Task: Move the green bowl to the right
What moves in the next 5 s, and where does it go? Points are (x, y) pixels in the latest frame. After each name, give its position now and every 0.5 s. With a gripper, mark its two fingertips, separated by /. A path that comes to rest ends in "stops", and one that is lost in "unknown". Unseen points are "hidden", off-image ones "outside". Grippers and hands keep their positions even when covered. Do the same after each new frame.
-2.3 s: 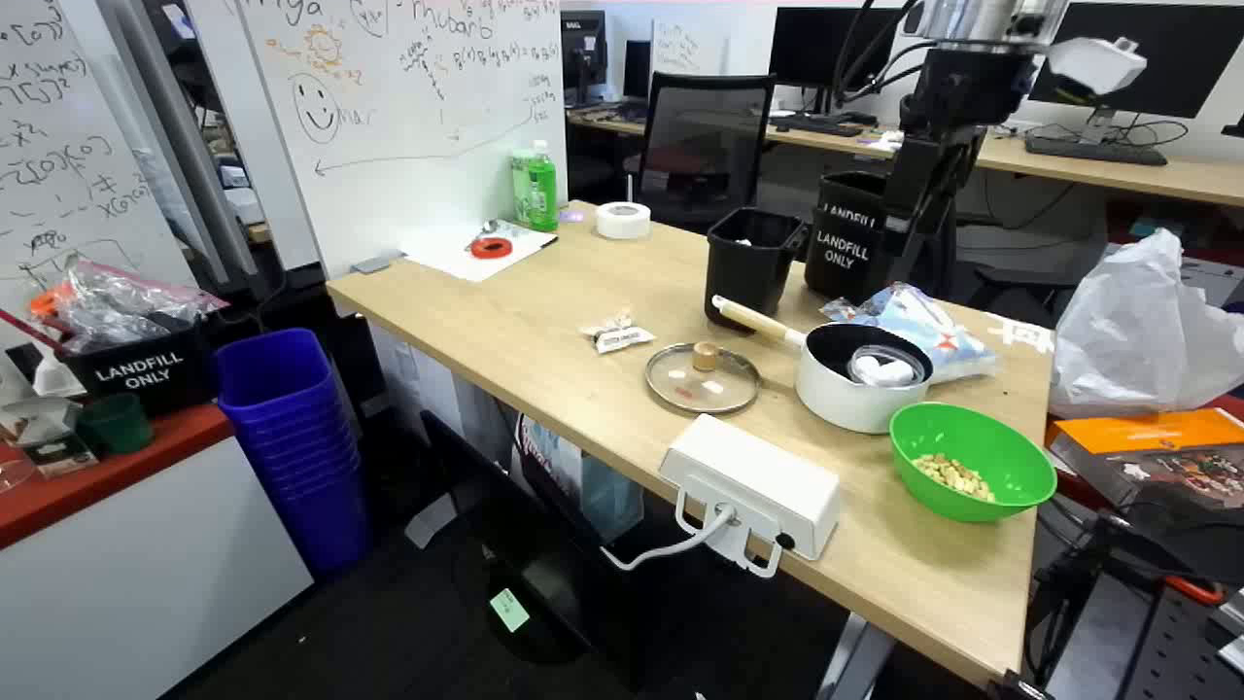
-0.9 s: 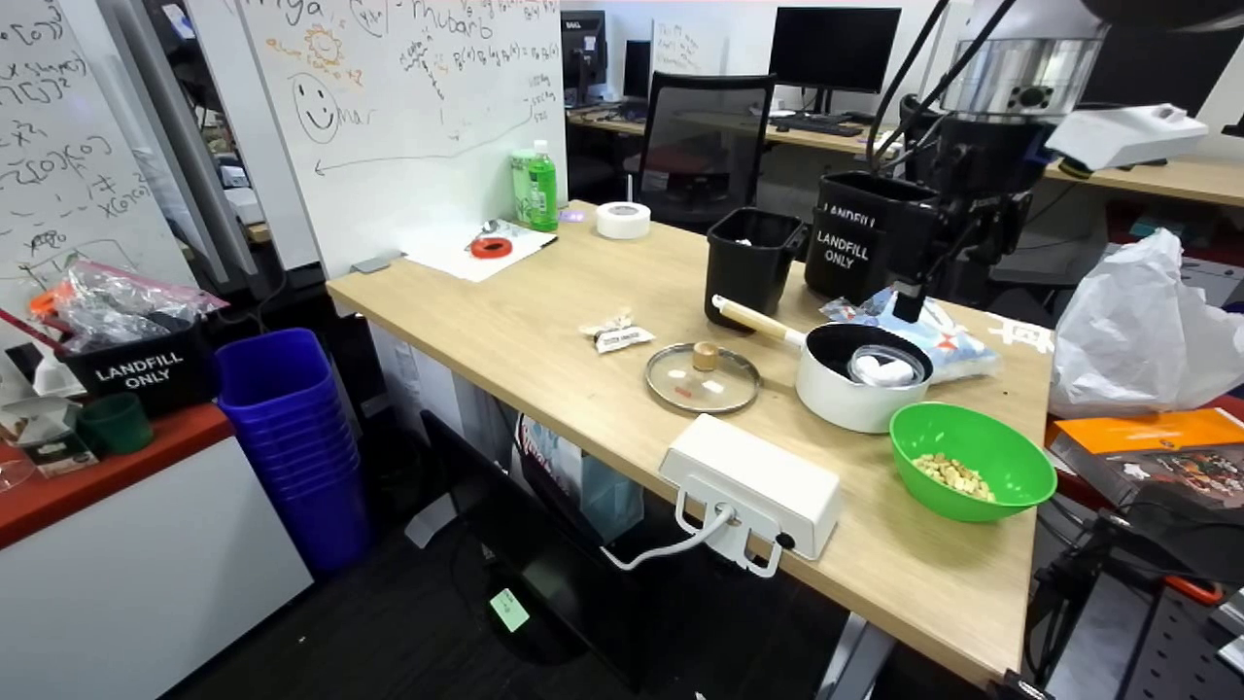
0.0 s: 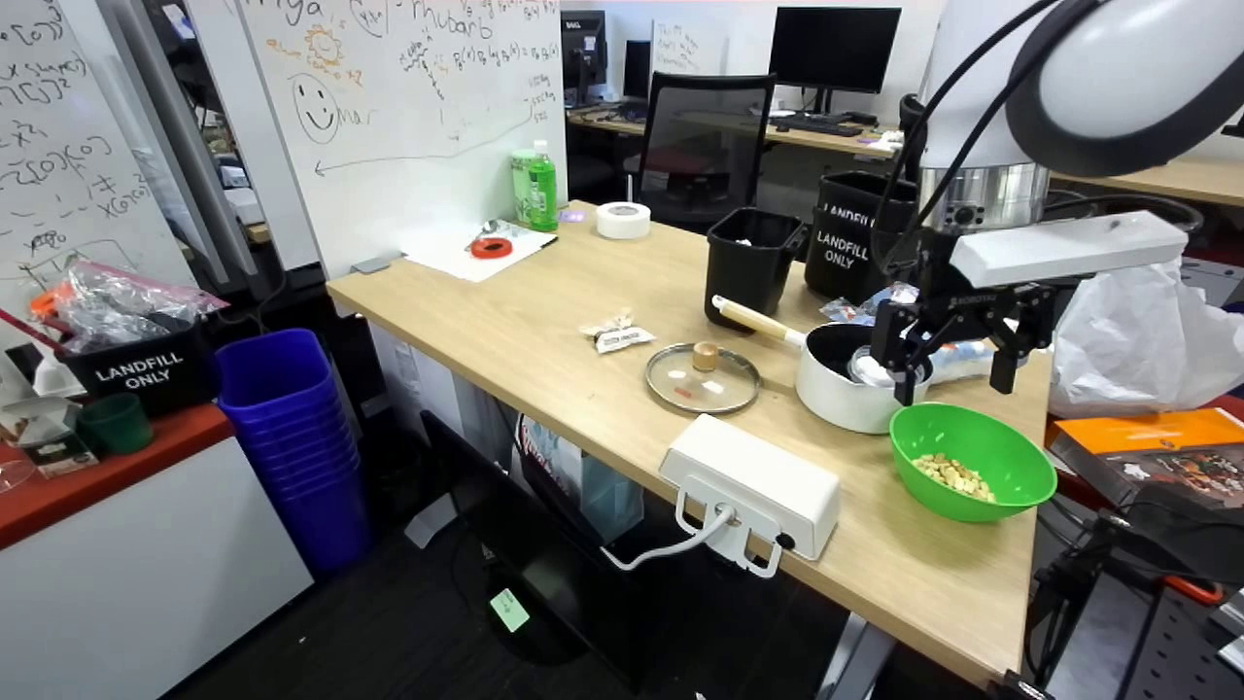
green bowl: (972, 461) (972, 461) (972, 461) (972, 461) (972, 461) (973, 461) (982, 463) (997, 463) (1008, 451) (1018, 418) (1033, 389)
black robot gripper: (904, 402)/(1001, 391) (894, 407)/(993, 395) (896, 422)/(993, 404) (875, 435)/(966, 414) (877, 452)/(963, 428) (887, 471)/(966, 445) (909, 486)/(957, 466) (923, 483)/(937, 472) (929, 475)/(937, 468) (930, 436)/(939, 431) (939, 396)/(948, 393)

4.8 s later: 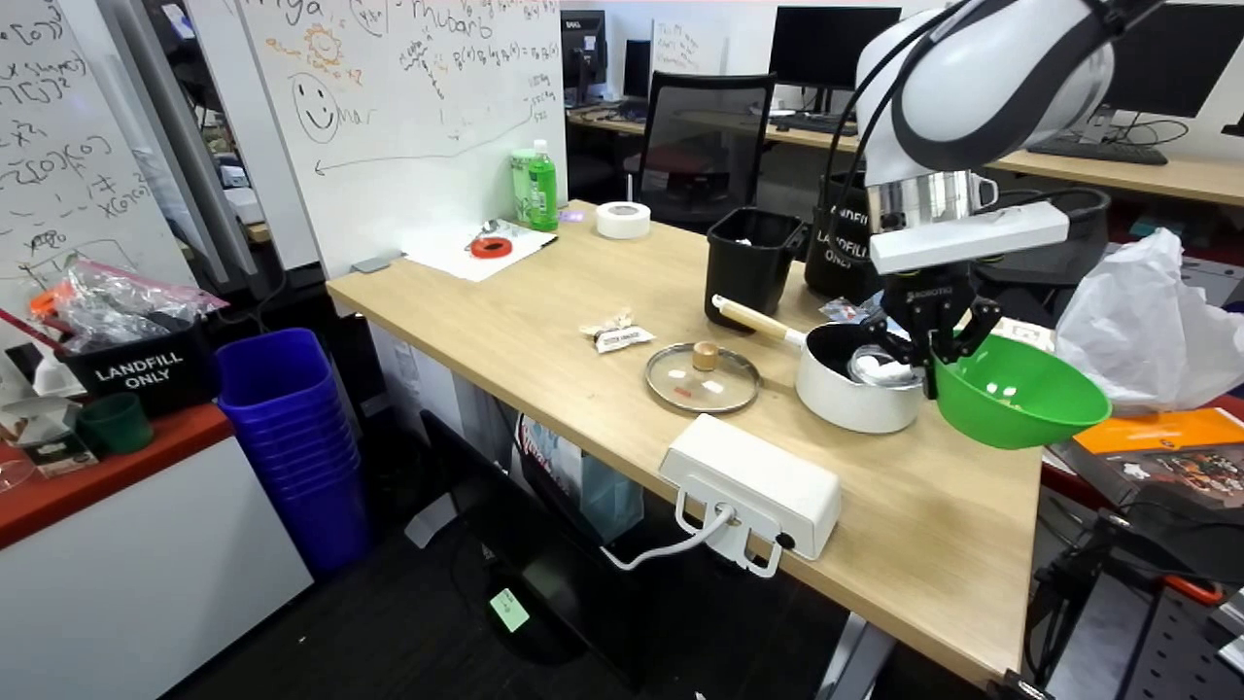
green bowl: (1022, 391) (1050, 385) (1023, 378) (994, 371) (987, 366) (987, 366) (987, 367) (991, 366) (996, 363) (1011, 363) (1037, 366)
black robot gripper: (929, 399)/(939, 395) (953, 393)/(963, 389) (931, 374)/(941, 371) (907, 355)/(917, 354) (904, 350)/(914, 350) (904, 350)/(914, 350) (912, 348)/(921, 349) (928, 343)/(935, 345) (936, 339)/(943, 342) (957, 339)/(963, 343) (993, 344)/(997, 349)

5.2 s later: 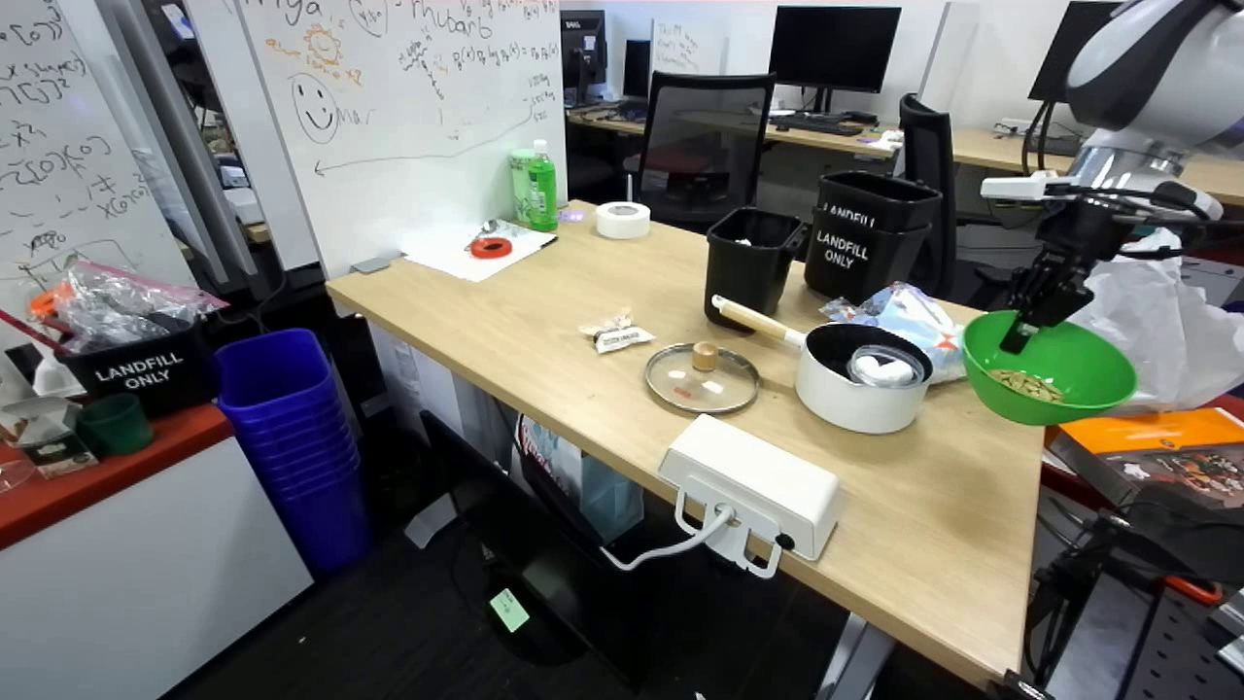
green bowl: (1048, 367) (1052, 372) (1052, 383) (1045, 381) (1033, 380) (1013, 377) stops
black robot gripper: (1007, 346)/(1011, 352) (1014, 350)/(1018, 356) (1022, 364)/(1026, 369) (1029, 365)/(1032, 371) (1026, 369)/(1030, 375) (1016, 369)/(1020, 375) (1010, 372)/(1014, 377) (1012, 370)/(1015, 378) (1020, 358)/(1020, 369) (1026, 351)/(1024, 366) (1024, 371)/(1044, 402)

